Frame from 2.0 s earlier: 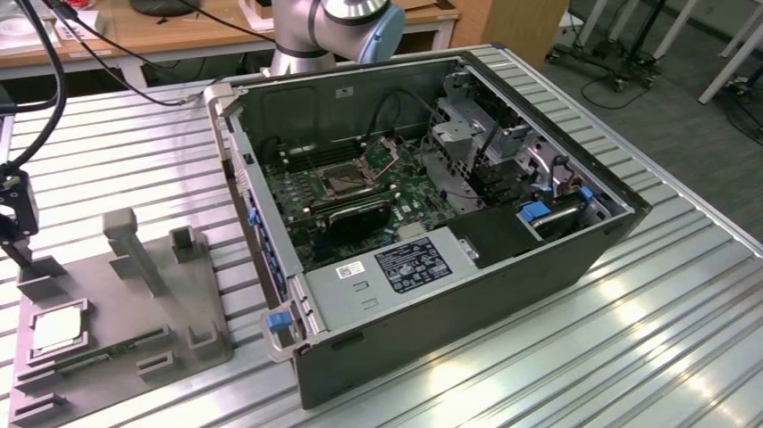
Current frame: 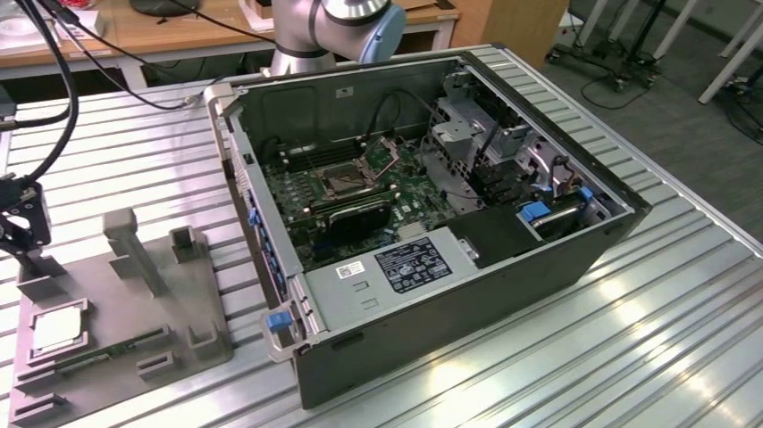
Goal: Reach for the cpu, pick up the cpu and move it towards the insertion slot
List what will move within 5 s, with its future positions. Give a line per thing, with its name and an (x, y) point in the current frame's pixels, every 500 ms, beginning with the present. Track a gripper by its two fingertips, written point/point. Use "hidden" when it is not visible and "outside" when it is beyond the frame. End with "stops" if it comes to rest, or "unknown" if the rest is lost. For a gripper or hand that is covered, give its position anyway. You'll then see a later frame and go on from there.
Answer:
robot gripper: (39, 276)/(0, 295) (41, 277)/(0, 296) (41, 278)/(0, 297) (43, 279)/(0, 298) (44, 281)/(0, 300) (47, 283)/(0, 302) (49, 286)/(0, 305) (52, 288)/(0, 307) stops

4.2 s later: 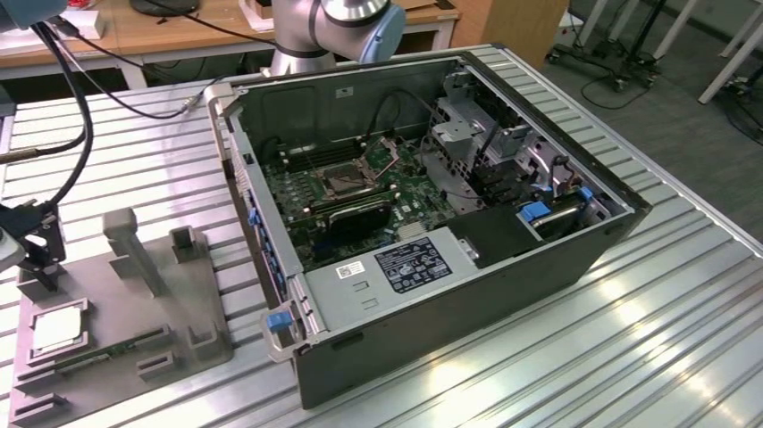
robot gripper: (54, 290)/(0, 309) (55, 291)/(0, 310) (56, 293)/(0, 312) (58, 294)/(0, 313) (61, 298)/(0, 317) (65, 302)/(0, 321) (71, 305)/(1, 325) stops

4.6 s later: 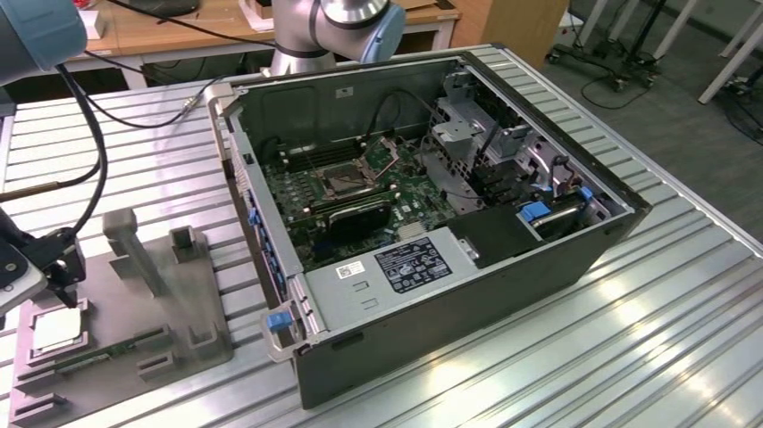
robot gripper: (73, 307)/(1, 326) (74, 307)/(3, 328) (76, 309)/(6, 330) (78, 310)/(9, 332) (81, 312)/(12, 334) (83, 314)/(15, 335) (86, 316)/(18, 337) (89, 317)/(20, 339) (91, 318)/(22, 341) stops

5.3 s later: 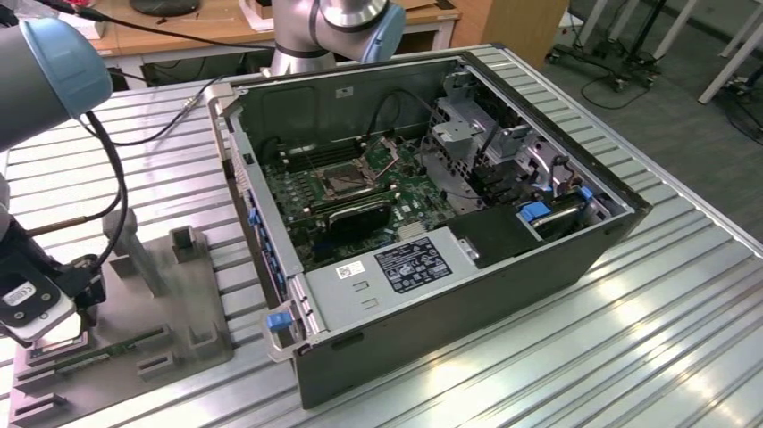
robot gripper: (93, 323)/(26, 344) (92, 324)/(28, 343) (90, 324)/(29, 342) (89, 324)/(31, 341) (86, 323)/(29, 339) (83, 319)/(26, 336) (81, 317)/(24, 334) stops

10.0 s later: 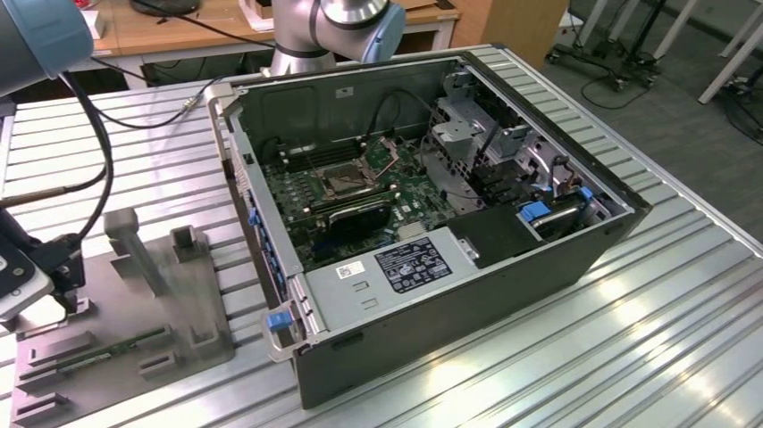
white CPU in gray carrier: (42, 310) (41, 310) (40, 309) (39, 309) (38, 308) (36, 306) (34, 304) (32, 302) (31, 301) stops
robot gripper: (73, 307)/(13, 323) (72, 306)/(12, 323) (71, 305)/(11, 322) (70, 304)/(10, 322) (69, 303)/(10, 321) (67, 302)/(7, 319) (66, 300)/(5, 317) (64, 298)/(3, 315) stops

